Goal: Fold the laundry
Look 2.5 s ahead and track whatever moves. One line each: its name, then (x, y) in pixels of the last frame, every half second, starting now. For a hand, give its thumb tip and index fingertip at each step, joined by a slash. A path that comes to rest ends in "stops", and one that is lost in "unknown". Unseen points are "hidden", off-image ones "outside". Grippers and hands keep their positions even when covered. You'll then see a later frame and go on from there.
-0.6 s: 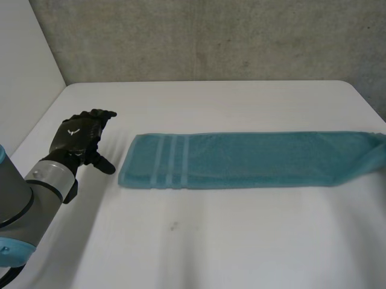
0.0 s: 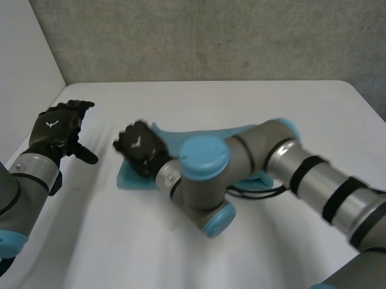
left robot hand: (95, 161)/(93, 104) (102, 164)/(102, 107) (110, 167)/(111, 109) (131, 166)/(135, 110) (156, 163)/(162, 110) (181, 161)/(189, 111)
right robot hand: (132, 166)/(115, 145) (191, 169)/(182, 150) (249, 172)/(248, 156) (255, 167)/(253, 143) (246, 161)/(242, 125) (238, 154)/(231, 108)

